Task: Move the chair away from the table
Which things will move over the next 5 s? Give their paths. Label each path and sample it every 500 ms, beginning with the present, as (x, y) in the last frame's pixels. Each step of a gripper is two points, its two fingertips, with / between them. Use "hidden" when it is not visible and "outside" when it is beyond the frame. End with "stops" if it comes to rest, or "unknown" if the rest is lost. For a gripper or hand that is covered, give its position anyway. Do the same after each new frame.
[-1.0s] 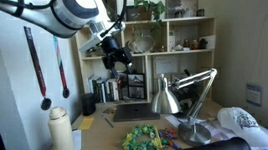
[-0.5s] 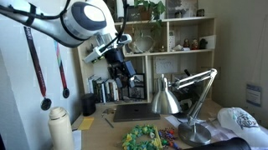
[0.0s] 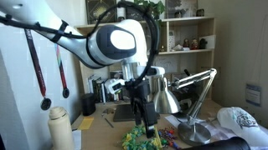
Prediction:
black chair: (222, 145) (222, 145) (223, 145) (228, 146) hidden hidden hidden hidden hidden hidden hidden
gripper: (150, 135)/(139, 124) outside/(152, 148) outside outside outside outside outside outside outside outside outside

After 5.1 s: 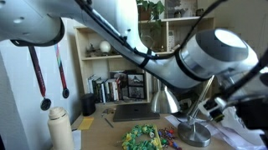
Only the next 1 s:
gripper: outside outside/(260, 95) (192, 66)/(184, 66)

